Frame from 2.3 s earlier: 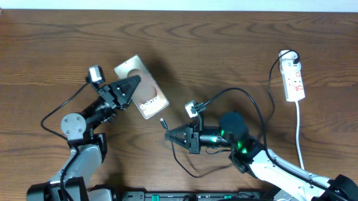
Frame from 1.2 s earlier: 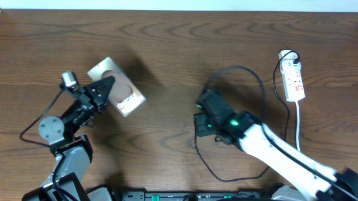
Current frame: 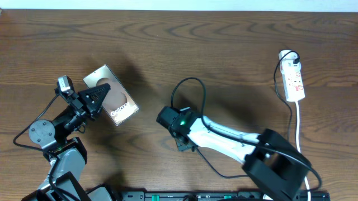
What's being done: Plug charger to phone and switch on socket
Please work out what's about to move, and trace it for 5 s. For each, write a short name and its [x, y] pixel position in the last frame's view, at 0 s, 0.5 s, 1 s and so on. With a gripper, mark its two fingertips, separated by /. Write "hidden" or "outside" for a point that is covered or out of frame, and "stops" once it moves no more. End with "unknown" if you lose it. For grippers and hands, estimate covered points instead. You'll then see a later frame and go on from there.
Galaxy smartphone: [111, 95] [110, 94] [108, 91] [108, 91] [108, 90] [107, 89] [106, 89] [105, 88] [115, 88] [121, 88] [125, 91]
black charger cable: [255, 127] [235, 121] [225, 118] [223, 117] [221, 116] [219, 114] [218, 114] [219, 114] [228, 119] [234, 120] [228, 120]
robot's left gripper: [108, 86]/[108, 85] [107, 85]/[107, 85] [102, 80]/[102, 80] [102, 81]/[102, 80] [103, 81]/[103, 81] [103, 81]/[103, 81] [101, 80]/[101, 80] [101, 79]/[100, 79] [111, 79]/[111, 79] [117, 78]/[117, 78] [121, 79]/[120, 78]
robot's right gripper: [190, 139]/[190, 139] [162, 132]/[162, 132] [149, 141]/[149, 141] [145, 140]/[145, 140] [144, 139]/[144, 139] [145, 136]/[145, 136] [141, 135]/[141, 135] [142, 136]/[142, 136] [158, 139]/[158, 139] [166, 141]/[166, 141] [146, 154]/[146, 154]

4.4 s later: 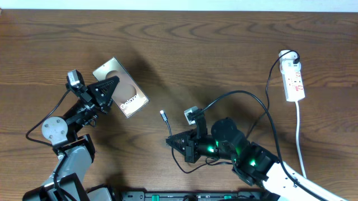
Galaxy smartphone: [120, 87] [124, 90] [128, 93] [125, 90] [123, 87] [123, 86] [124, 88] stops
black charger cable: [235, 119] [229, 120] [223, 121] stops
robot's left gripper: [117, 78]/[117, 78] [121, 79]/[120, 78] [125, 83]/[125, 83] [125, 84]/[125, 84] [121, 79]/[121, 79] [117, 76]/[117, 75] [120, 78]/[120, 78] stops
robot's right gripper: [167, 140]/[167, 140] [149, 153]/[149, 153] [148, 152]/[148, 152] [150, 149]/[150, 149] [150, 143]/[150, 143] [149, 145]/[149, 145] stops

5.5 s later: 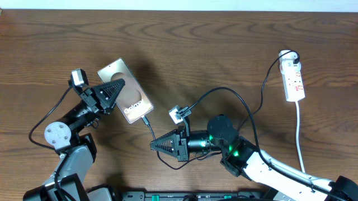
robot's right gripper: [152, 145]/[152, 145] [152, 144]/[152, 144] [151, 142]/[153, 138] [154, 141]/[158, 128] [165, 122]/[173, 111] [146, 136]/[156, 123] [144, 136]/[147, 133] [143, 131]/[143, 131] [139, 127]/[139, 127] [138, 127]/[138, 127] [143, 136]/[154, 124]

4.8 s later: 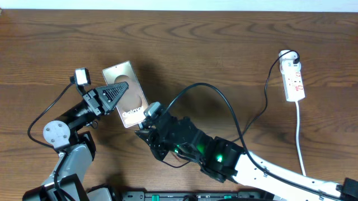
Galaxy smartphone: [126, 94] [134, 89] [160, 87] [175, 92] [175, 98] [175, 100] stops
black charger cable: [225, 120] [226, 119] [232, 122] [238, 127] [239, 129] stops
robot's left gripper: [126, 84]/[126, 84] [128, 81]/[128, 81] [163, 74]/[163, 74] [181, 84]/[181, 84] [177, 93]/[178, 92] [176, 94]/[178, 93] [174, 96]/[177, 95] [174, 97]/[178, 96] [176, 97]/[181, 96] [175, 97]/[182, 96] [172, 98]/[180, 97]
robot's right gripper: [137, 132]/[142, 126] [164, 135]/[186, 115] [196, 118]/[225, 105] [198, 121]/[227, 108] [198, 121]/[227, 108] [199, 122]/[228, 110] [199, 122]/[228, 110] [197, 122]/[226, 110] [196, 121]/[225, 110] [193, 121]/[222, 112] [193, 121]/[222, 113]

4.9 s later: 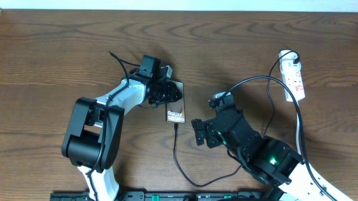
robot's left gripper: [172, 98]/[180, 97] [169, 100]/[178, 98] [165, 102]/[175, 100] [163, 103]/[175, 100] [151, 104]/[167, 101] [100, 104]/[123, 100] [74, 137]/[106, 130] stops
robot's right gripper: [193, 121]/[222, 113] [193, 122]/[222, 113] [194, 123]/[223, 114] [195, 124]/[223, 115] [208, 124]/[209, 124] [269, 112]/[269, 112] [305, 100]/[305, 100] [305, 82]/[305, 82] [303, 72]/[303, 72] [299, 73]/[299, 73] [299, 73]/[299, 73]

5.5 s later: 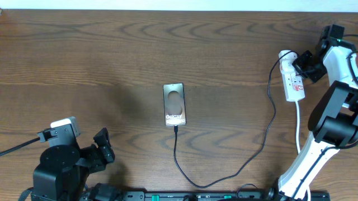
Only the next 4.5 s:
robot's right gripper: [298, 73]/[298, 73] [297, 74]/[297, 74] [295, 75]/[295, 75] [343, 55]/[343, 55] outside [352, 168]/outside outside outside outside [300, 195]/outside

